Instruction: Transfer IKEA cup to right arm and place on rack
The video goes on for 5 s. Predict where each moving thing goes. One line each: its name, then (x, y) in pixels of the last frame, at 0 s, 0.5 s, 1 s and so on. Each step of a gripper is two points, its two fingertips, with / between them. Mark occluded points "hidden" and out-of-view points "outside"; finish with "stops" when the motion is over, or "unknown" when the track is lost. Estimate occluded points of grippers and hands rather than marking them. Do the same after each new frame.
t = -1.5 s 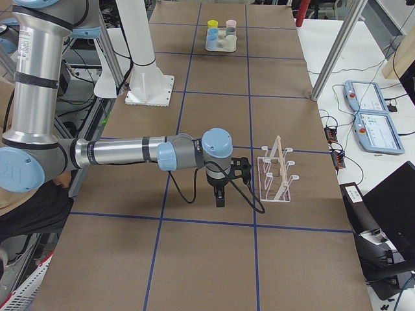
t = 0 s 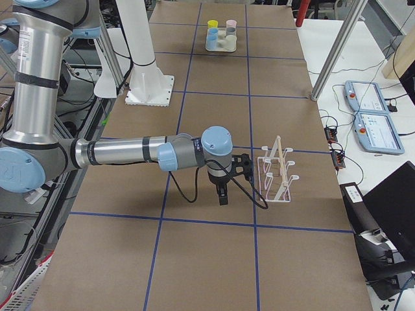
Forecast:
pink cup: (231, 25) (231, 25) (231, 25) (231, 25) (231, 25) (231, 25) (232, 25) (234, 23) (243, 15) (253, 8) (259, 4)
robot's left gripper: outside outside outside (238, 4)/(236, 9) (235, 13)/(234, 18) (233, 18)/(232, 22) (232, 22)/(232, 22) (234, 19)/(234, 19) (245, 8)/(245, 8) outside outside
robot's right gripper: (220, 179)/(223, 200) (225, 172)/(229, 193) (235, 146)/(239, 165) (240, 128)/(246, 145) (239, 125)/(246, 141) (239, 125)/(246, 140) (239, 124)/(246, 140) (241, 121)/(249, 137) (246, 112)/(257, 126) (253, 104)/(264, 117) (259, 91)/(272, 102)

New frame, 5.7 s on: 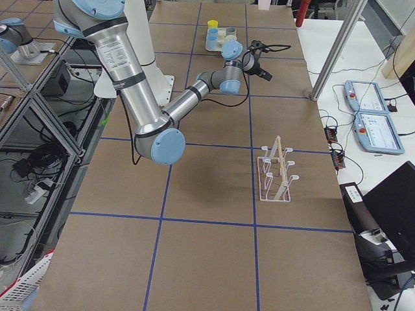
pink cup: (264, 3) (258, 13) (253, 21) (250, 29) (246, 35) (245, 36) (244, 36) (244, 36) (247, 42) (251, 50) (256, 67)
robot's left gripper: outside (256, 7)/(256, 7) (251, 18)/(251, 18) (247, 25)/(247, 25) (243, 29)/(244, 29) (242, 30)/(242, 30) (242, 30)/(242, 30) (242, 30)/(242, 30) (240, 28)/(247, 27) (251, 23)/(259, 22) (254, 23)/(258, 24)
robot's right gripper: (256, 72)/(269, 79) (246, 58)/(259, 64) (238, 49)/(251, 54) (235, 43)/(248, 47) (236, 41)/(249, 45) (237, 42)/(250, 44) (239, 42)/(249, 43) (239, 42)/(249, 44) (240, 44)/(249, 46) (244, 54)/(253, 55) (251, 71)/(260, 70)

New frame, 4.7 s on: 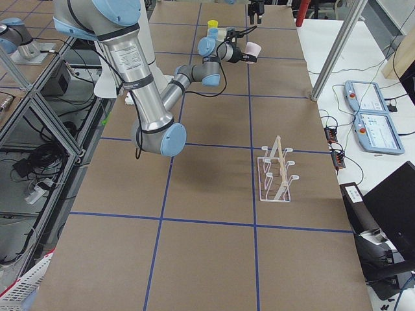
pink cup: (252, 52) (258, 76) (263, 99) (265, 123) (267, 146) (268, 156) (266, 155) (269, 154) (271, 154) (269, 157) (268, 160)
robot's right gripper: (247, 60)/(256, 61) (253, 79)/(263, 77) (260, 107)/(271, 99) (264, 136)/(275, 124) (268, 157)/(278, 145) (269, 162)/(277, 151) (268, 160)/(276, 150) (272, 157)/(278, 147) (274, 157)/(280, 148) (272, 161)/(279, 152) (270, 164)/(277, 154)

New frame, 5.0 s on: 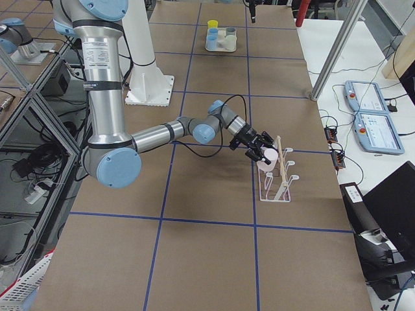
grey cup: (231, 32) (231, 32) (231, 32) (231, 32) (231, 32) (231, 32) (231, 32) (233, 30) (239, 25) (244, 19) (248, 19)
robot's left gripper: (253, 19)/(254, 22) (253, 19)/(254, 23) (253, 19)/(254, 22) (250, 15)/(250, 18) (242, 9)/(241, 15) (236, 16)/(235, 22) (234, 24)/(233, 30) (233, 28)/(232, 30) (233, 27)/(233, 27) (242, 14)/(242, 14) (256, 7)/(256, 7)
robot's right gripper: (270, 164)/(277, 154) (269, 164)/(278, 151) (270, 153)/(279, 139) (266, 141)/(278, 125) (254, 131)/(269, 123) (246, 113)/(259, 118) (242, 104)/(255, 110) (242, 103)/(255, 109) (243, 101)/(255, 107) (247, 92)/(260, 97) (251, 82)/(264, 85)

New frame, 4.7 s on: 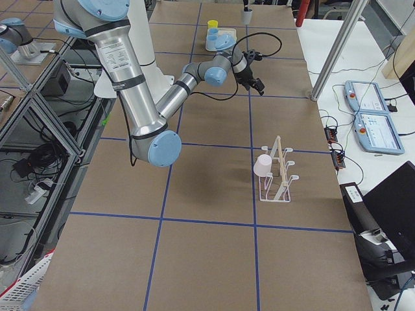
grey cup: (246, 17) (250, 20) (253, 24) (252, 28) (246, 34) (245, 36) (245, 37) (244, 38) stops
robot's left gripper: (247, 11)/(247, 11) (259, 7)/(259, 7) (256, 16)/(257, 16) (249, 26)/(250, 25) (245, 30)/(245, 30) (244, 33)/(245, 33) (244, 34)/(244, 34) (244, 34)/(244, 34) (243, 35)/(243, 34) (243, 35)/(243, 35) (242, 32)/(247, 31)
robot's right gripper: (249, 89)/(262, 93) (253, 76)/(266, 80) (251, 66)/(263, 72) (245, 54)/(257, 59) (239, 49)/(251, 52) (238, 46)/(250, 48) stops

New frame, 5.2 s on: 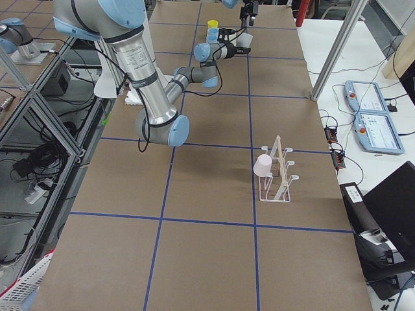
grey cup: (244, 42) (256, 54) (269, 65) (281, 81) (292, 101) (301, 122) (304, 141) (303, 146) (302, 152) (301, 158) (299, 158)
robot's right gripper: (241, 49)/(250, 50) (250, 56)/(259, 57) (262, 70)/(273, 69) (281, 93)/(294, 86) (297, 112)/(308, 101) (304, 133)/(311, 122) (310, 150)/(318, 139) (315, 159)/(322, 148) (311, 161)/(317, 150) (306, 164)/(313, 154) (303, 165)/(310, 154)

